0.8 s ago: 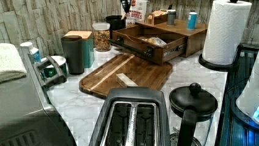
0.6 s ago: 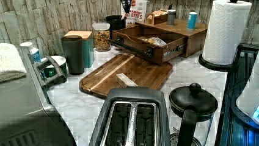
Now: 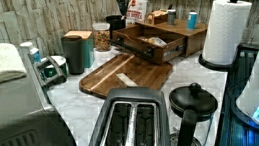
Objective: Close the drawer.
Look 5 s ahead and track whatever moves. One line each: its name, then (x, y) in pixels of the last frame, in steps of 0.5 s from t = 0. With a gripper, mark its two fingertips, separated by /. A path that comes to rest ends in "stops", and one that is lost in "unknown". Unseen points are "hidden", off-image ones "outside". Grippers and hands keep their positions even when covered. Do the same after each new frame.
wooden drawer with black handle: (149, 42) (149, 42) (149, 42) (149, 42) (149, 42) (150, 42) (155, 40) (160, 39) (166, 36) (171, 35) (171, 35)
black robot gripper: (123, 15)/(125, 15) (118, 31)/(121, 31) (118, 40)/(120, 40) (117, 48)/(120, 48) (114, 50)/(116, 49) (120, 51)/(123, 51) (128, 50)/(130, 49) (135, 48)/(137, 48) (142, 46)/(144, 46) (148, 44)/(150, 44) (148, 44)/(150, 44)

